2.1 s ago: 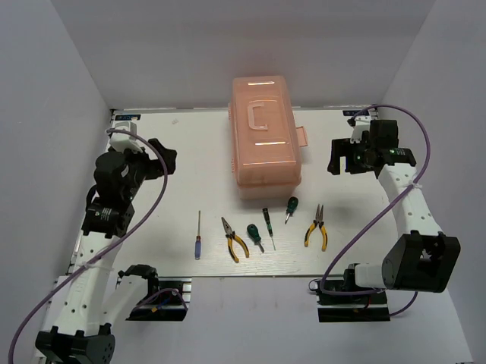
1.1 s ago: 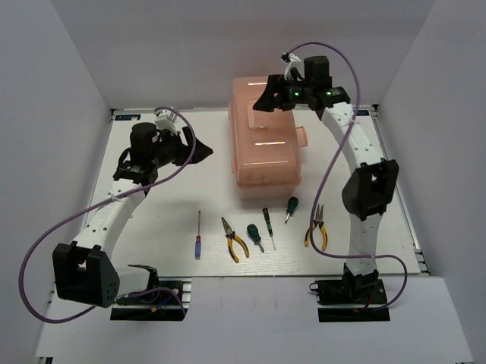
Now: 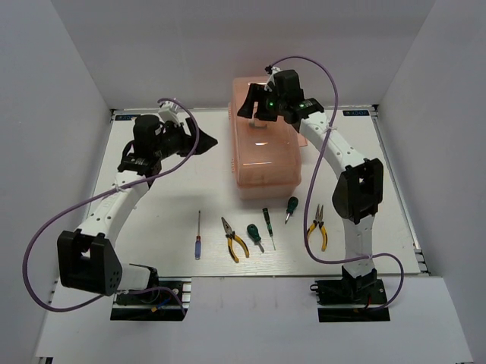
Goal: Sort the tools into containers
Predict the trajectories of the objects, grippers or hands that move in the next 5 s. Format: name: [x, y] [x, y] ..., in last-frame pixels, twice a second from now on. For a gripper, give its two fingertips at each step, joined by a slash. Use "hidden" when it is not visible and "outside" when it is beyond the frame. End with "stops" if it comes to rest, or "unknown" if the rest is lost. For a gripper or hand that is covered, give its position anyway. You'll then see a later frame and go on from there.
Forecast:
pink plastic toolbox: [266, 137] [264, 138] [263, 139] [263, 139] [263, 139] [261, 137] [257, 134] [257, 134] [256, 126] [254, 131] [248, 143]
robot's left gripper: [202, 142]/[216, 141] [215, 116]/[227, 118] [237, 119]/[245, 122] [249, 125]/[260, 127] [246, 119]/[261, 120] [254, 119]/[259, 119] [258, 113]/[261, 112] [257, 112]/[260, 111] [230, 95]/[231, 94] [176, 126]/[190, 121] [158, 110]/[160, 109]
robot's right gripper: [239, 114]/[254, 116] [239, 109]/[252, 114] [238, 109]/[250, 114] [239, 107]/[250, 114] [242, 105]/[254, 112] [294, 90]/[308, 96] [297, 132]/[307, 138] [300, 141]/[300, 141] [313, 134]/[313, 134] [319, 131]/[319, 131] [320, 131]/[323, 133]

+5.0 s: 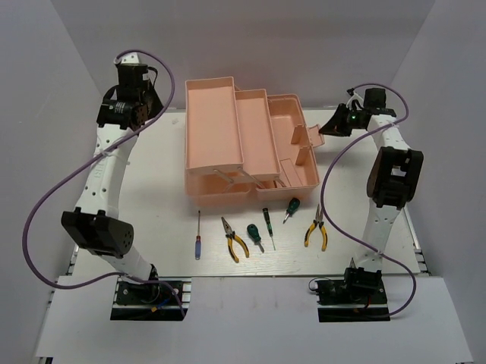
yellow-handled long-nose pliers: [317, 229] [317, 229] [317, 229] [317, 229] [317, 229] [317, 229] [316, 217] [311, 161] [287, 157] stops
yellow-handled combination pliers: [234, 240] [234, 240] [234, 240] [234, 240] [234, 240] [234, 240] [234, 240] [234, 240] [235, 240] [243, 238] [262, 225]
robot's left gripper: [155, 109]/[159, 107] [199, 174]/[206, 174] [224, 218]/[235, 222] [221, 241]/[235, 245] [224, 247]/[238, 252] [223, 247]/[238, 252] [221, 247]/[236, 251] [222, 245]/[237, 249] [225, 245]/[240, 250] [236, 245]/[236, 245] [263, 222]/[264, 223]
robot's right gripper: [321, 131]/[322, 132] [331, 151]/[348, 149] [320, 223]/[330, 218] [315, 222]/[329, 216] [317, 231]/[330, 225] [324, 235]/[327, 234] [325, 223]/[326, 222] [320, 173]/[322, 172] [294, 148]/[312, 141] [304, 162]/[322, 154] [325, 174]/[325, 174]

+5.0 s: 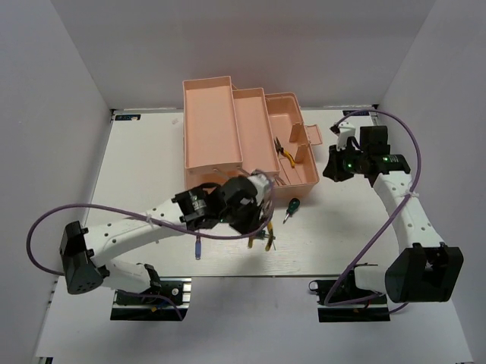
yellow-handled combination pliers: [260, 227] [300, 159] [289, 163] [285, 164] stops
stubby green screwdriver: [292, 209] [292, 209] [292, 209] [292, 209] [293, 211] [296, 215] [289, 194] [270, 154] [258, 142] [255, 149] [255, 149]
robot's left gripper: [258, 227]/[258, 227] [299, 167]/[299, 167] [284, 147]/[299, 154] [257, 170]/[267, 175] [237, 203]/[251, 209] [234, 220]/[248, 227] [245, 231]/[262, 239] [246, 230]/[269, 235] [241, 234]/[265, 227] [248, 232]/[262, 221] [248, 232]/[256, 226]
robot's right gripper: [324, 173]/[324, 173] [325, 191]/[333, 188] [313, 203]/[324, 197] [295, 213]/[309, 209] [289, 207]/[305, 209] [291, 205]/[300, 206] [291, 192]/[300, 190] [265, 146]/[272, 143] [250, 138]/[265, 129] [290, 156]/[308, 147] [304, 167]/[324, 160]

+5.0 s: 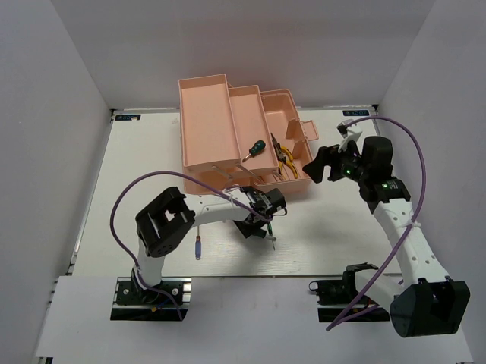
stubby green screwdriver: [261, 233] [279, 231] hidden hidden [260, 136] [260, 136] [260, 136] hidden [260, 136] stops
thin black-green screwdriver: [269, 226] [269, 226] [269, 226] [269, 226] [269, 226] [271, 228] [254, 198] [212, 147] [210, 124] [226, 125] [226, 125]
blue-handled screwdriver: [198, 238] [198, 238] [198, 238] [198, 238] [198, 238] [198, 238] [198, 238] [198, 237] [200, 236] [211, 220] [251, 166]
robot's left gripper: [248, 232]/[256, 226] [268, 222]/[280, 221] [262, 127]/[274, 126] [243, 123]/[265, 125] [190, 136]/[216, 138] [178, 200]/[199, 201] [183, 231]/[205, 230] [186, 243]/[208, 240] [197, 247]/[202, 246] [208, 229]/[212, 229] [242, 175]/[245, 177]
robot's right gripper: [304, 167]/[324, 160] [320, 179]/[320, 179] [304, 221]/[308, 218] [277, 223]/[286, 217] [263, 221]/[274, 215] [269, 220]/[269, 220] [252, 203]/[252, 202] [194, 112]/[197, 109] [207, 132]/[220, 120] [260, 143]/[276, 132] [297, 157]/[297, 157]

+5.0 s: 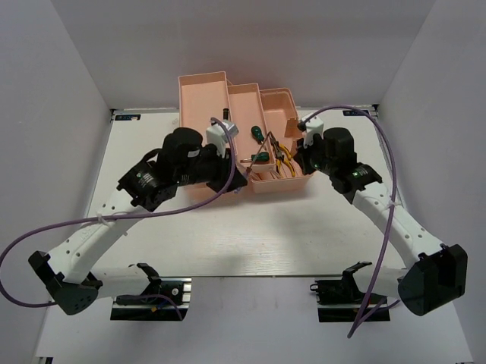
pink plastic toolbox: [242, 138] [242, 138] [242, 138] [242, 138] [242, 139] [242, 135] [241, 131] [246, 127] [249, 125] [249, 125] [247, 129]
stubby green screwdriver: [257, 158] [257, 158] [257, 158] [257, 158] [258, 158] [260, 156] [263, 154] [269, 153] [271, 152] [267, 152] [257, 152]
stubby green screwdriver: [260, 136] [260, 136] [260, 136] [260, 137] [260, 137] [263, 136] [267, 134] [276, 133] [280, 133] [277, 133] [270, 133]
thin black-green screwdriver: [226, 125] [226, 125] [226, 125] [226, 125] [226, 126] [233, 121] [240, 115] [258, 113] [270, 112] [274, 111] hidden
blue-handled screwdriver: [251, 166] hidden hidden [216, 125] [216, 126] [225, 120] [235, 114] [250, 112] [258, 111] [260, 111] hidden
robot's left gripper: [243, 178]/[246, 180] [217, 133]/[221, 133] [201, 122]/[222, 119] [143, 155]/[160, 145] [169, 171]/[182, 162] [182, 163]/[182, 163] [180, 133]/[180, 133] [197, 116]/[197, 116] [234, 96]/[234, 96] [275, 131]/[275, 131] [270, 115]/[270, 115]
robot's right gripper: [295, 157]/[295, 157] [310, 170]/[317, 167] [308, 171]/[321, 166] [307, 155]/[308, 155] [309, 155]/[309, 155] [308, 155]/[308, 155] [304, 159]/[304, 159] [304, 161]/[304, 161] stops

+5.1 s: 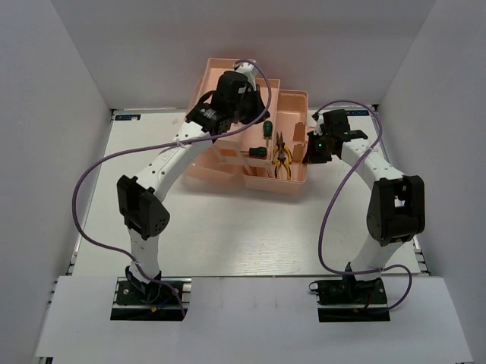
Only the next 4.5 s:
stubby green screwdriver: [254, 152] [243, 156] [242, 156] [242, 156] [242, 156] [242, 156] [249, 155] hidden hidden hidden
stubby green screwdriver: [268, 133] [241, 140] [232, 146] [232, 146] [232, 146] [232, 146] [237, 146] hidden hidden hidden
thin black-green screwdriver: hidden hidden [194, 121] [194, 121] [194, 121] [194, 121] [200, 122] [219, 119] [226, 124] [227, 125]
blue-handled screwdriver: hidden hidden [188, 114] [188, 114] [188, 114] [188, 114] [194, 116] [212, 113] [219, 119] [220, 119]
robot's left gripper: [268, 114]/[268, 114] [198, 102]/[198, 102] [162, 171]/[172, 163] [156, 200]/[169, 186] [151, 221]/[165, 204] [147, 229]/[161, 211] [166, 233]/[179, 215] [188, 228]/[193, 213] [198, 187]/[199, 176] [201, 165]/[201, 154]
robot's right gripper: [304, 163]/[304, 163] [299, 163]/[302, 163] [292, 170]/[304, 165] [253, 206]/[246, 181] [199, 196]/[194, 175] [190, 185]/[189, 178] [197, 180]/[197, 180] [203, 170]/[203, 170] [215, 176]/[215, 176] [209, 185]/[207, 165]

